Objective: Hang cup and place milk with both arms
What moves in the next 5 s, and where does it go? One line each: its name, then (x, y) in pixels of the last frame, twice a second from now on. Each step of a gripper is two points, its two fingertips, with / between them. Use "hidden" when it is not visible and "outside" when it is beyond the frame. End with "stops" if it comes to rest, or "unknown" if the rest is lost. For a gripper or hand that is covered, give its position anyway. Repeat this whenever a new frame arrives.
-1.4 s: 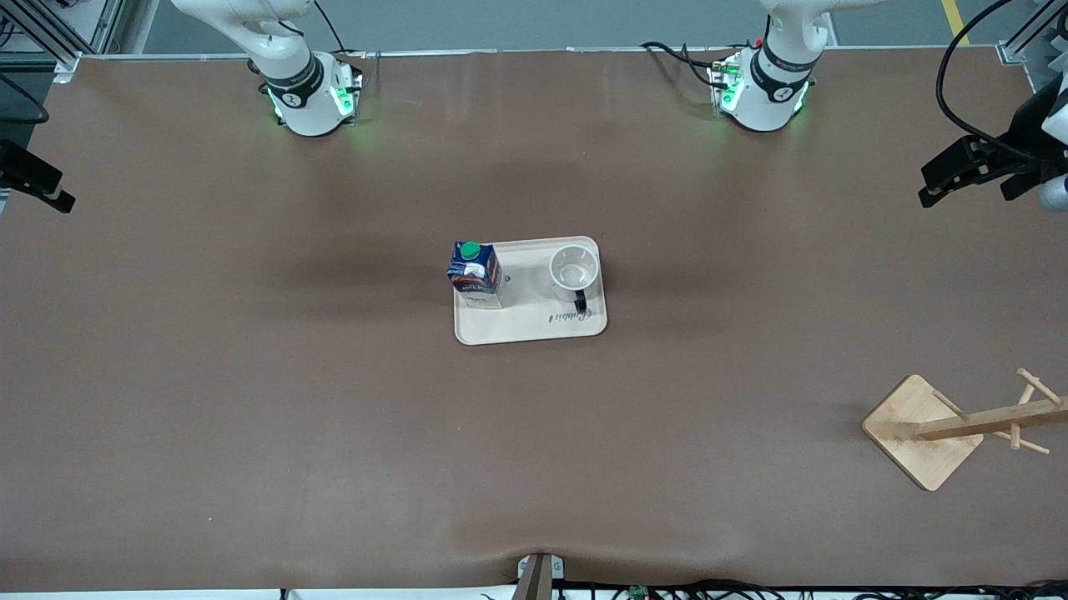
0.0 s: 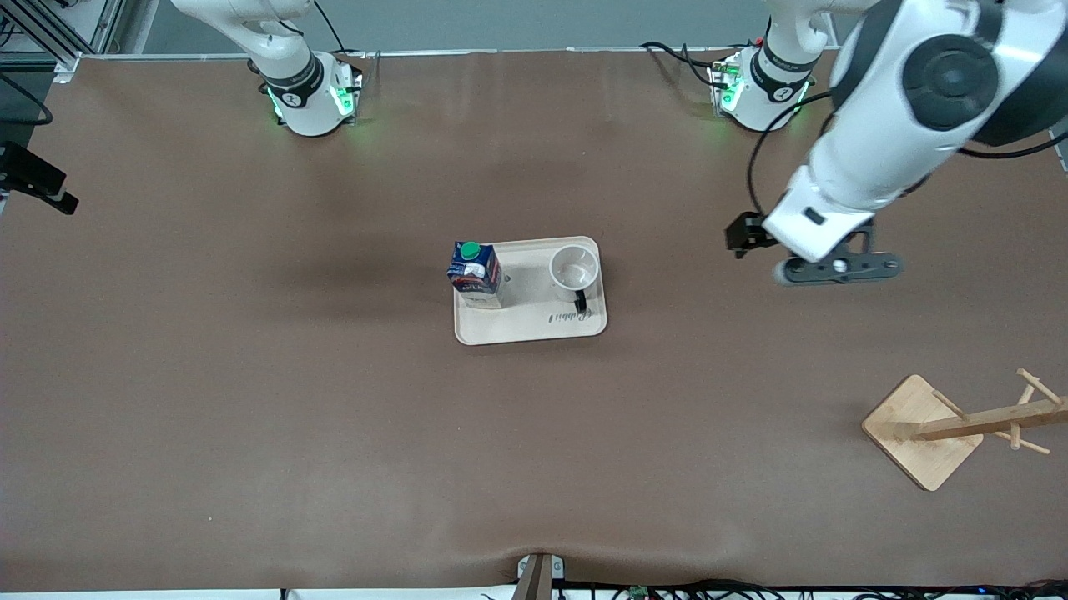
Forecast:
white smiley mug: (574, 272) (574, 272) (574, 272) (574, 272) (576, 282) (669, 287) (829, 287) (961, 276) (985, 300) (981, 334) (992, 339)
robot's left gripper: (742, 251)/(804, 248) (635, 266)/(688, 264) (582, 267)/(624, 260) (580, 266)/(603, 262) (589, 271)/(592, 271) (680, 281)/(683, 281) (865, 288)/(870, 288) (1007, 273)/(1012, 273) (1022, 301)/(1027, 302) (1012, 337)/(1016, 338) (1034, 337)/(1038, 338)
robot's right gripper: (2, 205)/(72, 208) (29, 233)/(96, 237) (43, 249)/(108, 253) (58, 260)/(120, 263) (92, 271)/(144, 274) (125, 278)/(171, 283) (241, 288)/(287, 300) (358, 292)/(406, 308) (400, 273)/(449, 287) (431, 270)/(479, 281) (441, 264)/(489, 273)

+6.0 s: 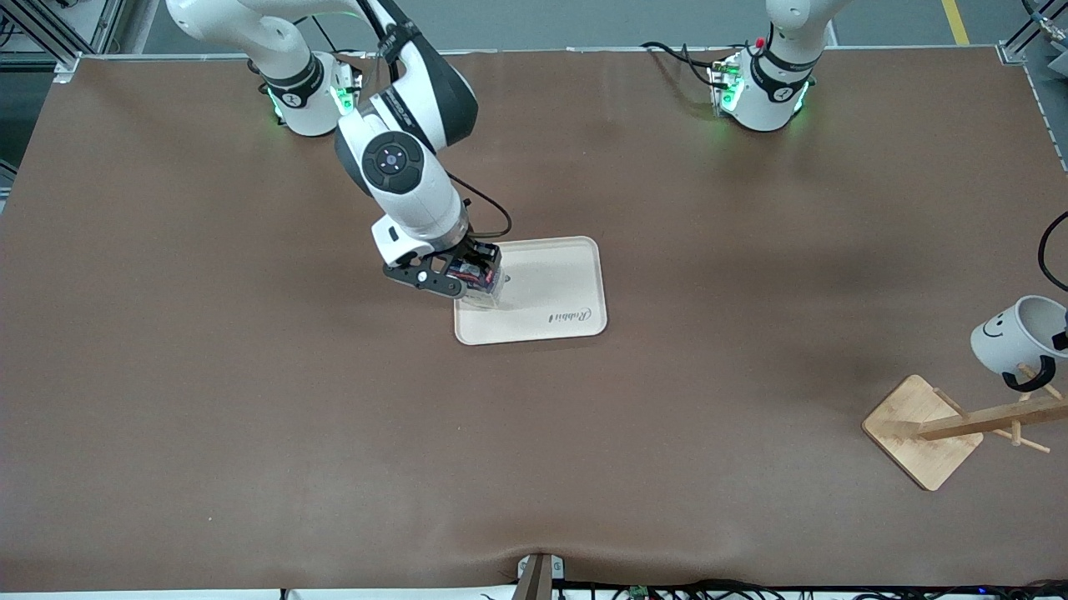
blue milk carton: (477, 275) (357, 290) (237, 302) (184, 293) (197, 285) (209, 279) (215, 275) stops
white smiley mug: (1021, 342) (1010, 370) (1001, 385) (995, 403) (998, 395) (997, 396) (999, 389) (1000, 387) (998, 393) (1001, 385) (1001, 383)
robot's left gripper: (1059, 344)/(1063, 345) (1057, 349)/(1063, 351) (1039, 348)/outside (989, 327)/(1061, 338) (979, 279)/(1055, 280) (983, 266)/(1062, 267) (956, 240)/(1031, 234) (960, 218)/(1031, 210) (952, 220)/(1021, 209) (950, 216)/(1019, 206) (943, 224)/(1011, 213)
robot's right gripper: (451, 258)/(485, 268) (351, 267)/(384, 282) (196, 290)/(229, 301) (140, 283)/(170, 291) (157, 276)/(186, 282) (173, 267)/(200, 272) (179, 263)/(204, 268) (169, 259)/(209, 266) (161, 264)/(201, 271) (123, 272)/(167, 279) (66, 260)/(116, 264)

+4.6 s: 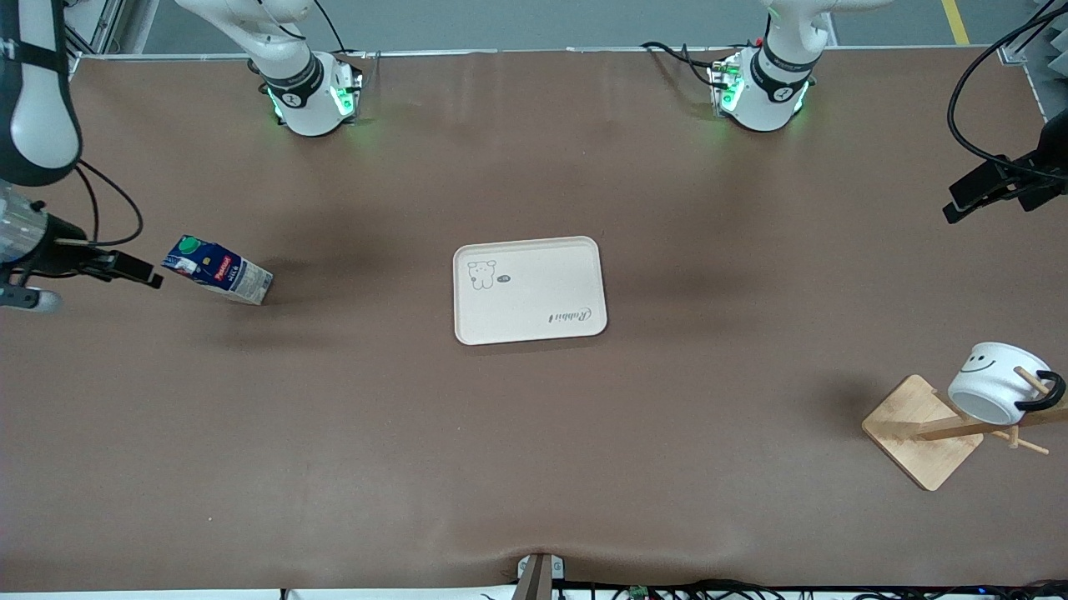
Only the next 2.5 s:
robot's right gripper: (112, 277)/(157, 283) (69, 251)/(119, 255) (82, 228)/(132, 229) (17, 218)/(85, 217) outside/(73, 197) outside/(72, 178)

